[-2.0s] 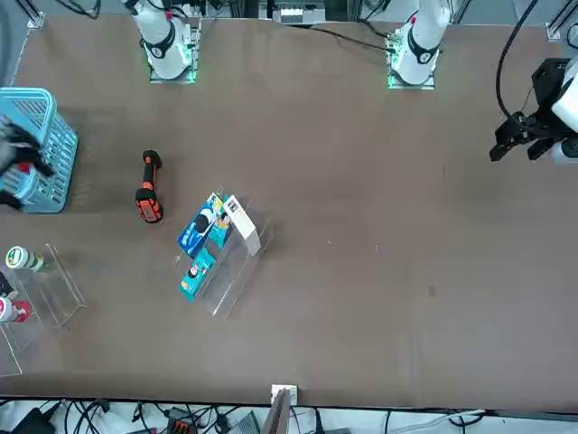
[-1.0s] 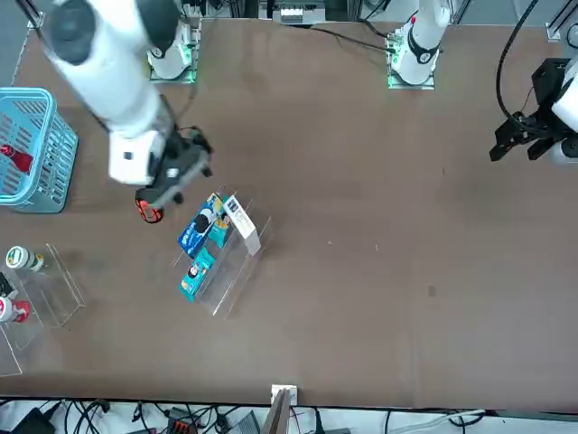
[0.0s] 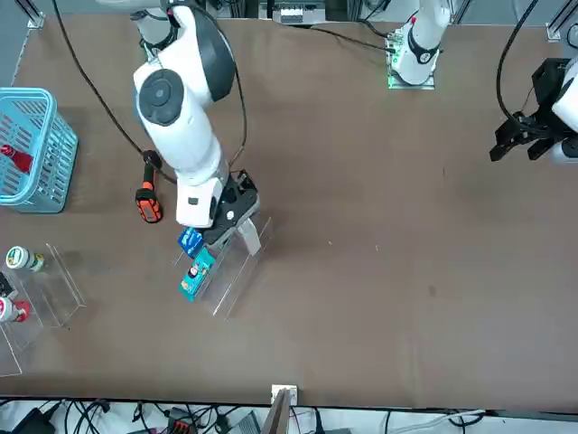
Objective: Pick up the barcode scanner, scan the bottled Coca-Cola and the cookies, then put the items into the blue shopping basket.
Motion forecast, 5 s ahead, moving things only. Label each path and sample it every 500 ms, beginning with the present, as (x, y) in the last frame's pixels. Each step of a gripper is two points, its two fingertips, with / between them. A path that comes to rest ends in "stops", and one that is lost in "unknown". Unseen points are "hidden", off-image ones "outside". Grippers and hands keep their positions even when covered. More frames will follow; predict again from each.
white cookie box: (242, 224) (242, 224) (242, 224) (242, 224) (241, 224) (235, 221) (172, 209) (91, 184) (54, 156) (17, 129) (3, 100)
left gripper: (253, 204)/(222, 227) (257, 206)/(227, 230) (256, 210)/(227, 231) (251, 215)/(231, 229) (244, 217)/(234, 224) (238, 214)/(228, 222) (172, 201)/(163, 211) (89, 170)/(79, 183) (47, 142)/(40, 156) (4, 113)/(0, 129) outside

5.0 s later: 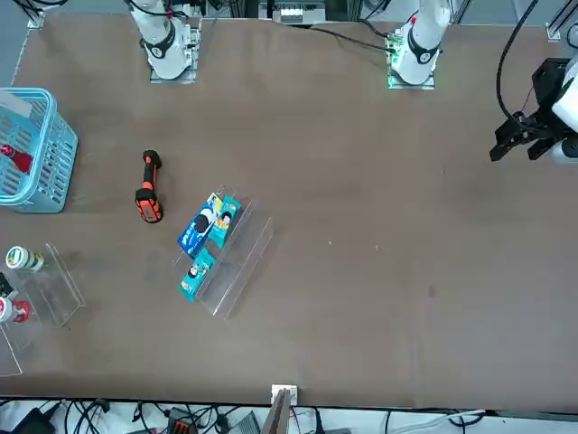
white cookie box: (3, 100) (5, 104) (10, 113) (12, 122) (14, 128) (15, 129) (17, 127) (17, 129) stops
left gripper: outside outside (5, 100)/(0, 118) (16, 111)/(9, 130) (26, 121)/(19, 139) (26, 120)/(18, 142) (20, 112)/(9, 140) outside outside (16, 108)/(5, 141) (56, 115)/(24, 144)

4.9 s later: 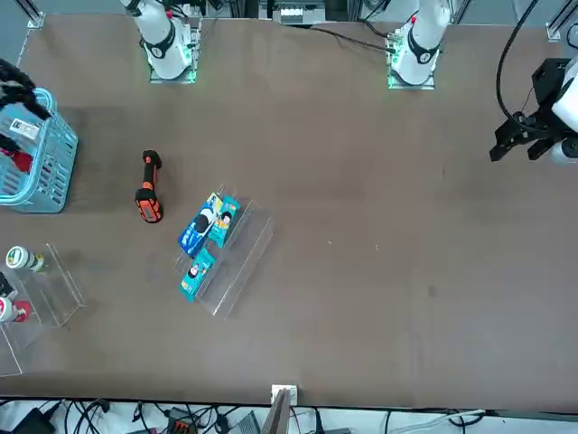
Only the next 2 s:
left gripper: (49, 117)/(19, 150) (77, 110)/(39, 127) (92, 84)/(51, 89) (96, 106)/(58, 107) (96, 125)/(59, 126)

